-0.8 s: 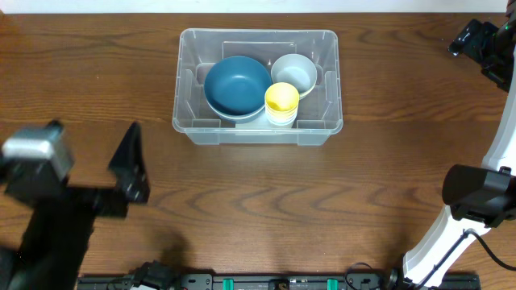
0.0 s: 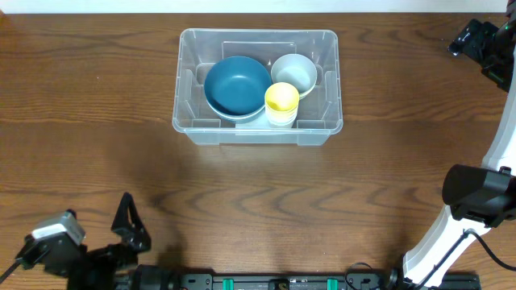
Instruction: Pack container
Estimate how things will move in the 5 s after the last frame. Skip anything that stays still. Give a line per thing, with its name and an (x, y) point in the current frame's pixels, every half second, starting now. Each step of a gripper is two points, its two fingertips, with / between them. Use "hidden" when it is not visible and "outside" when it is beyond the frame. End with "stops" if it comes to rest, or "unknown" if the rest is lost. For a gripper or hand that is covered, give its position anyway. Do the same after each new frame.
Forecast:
robot's left gripper: (73, 204)/(130, 192) (113, 159)/(153, 149) (127, 158)/(170, 153) (134, 164)/(178, 161) stops
robot's right gripper: (459, 54)/(500, 82) (459, 54)/(500, 82) (459, 54)/(500, 82) (459, 54)/(500, 82) (459, 54)/(500, 82) (459, 54)/(500, 82) (421, 48)/(464, 72) (338, 73)/(392, 80) (374, 65)/(424, 74) (388, 109)/(440, 106) (370, 149)/(415, 146)

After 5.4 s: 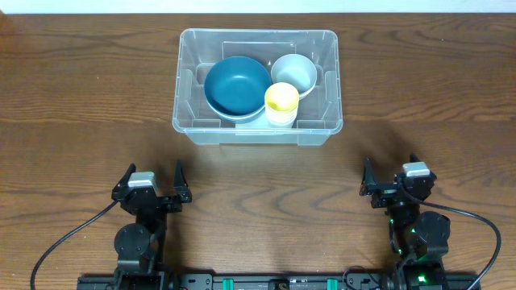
robot's right gripper: (365, 159)/(408, 155) (365, 159)/(408, 155) (365, 158)/(408, 154) (365, 158)/(408, 154) (365, 160)/(407, 156) (368, 163)/(413, 159) (369, 164)/(415, 158) (369, 164)/(416, 158) (375, 162)/(422, 159) stops

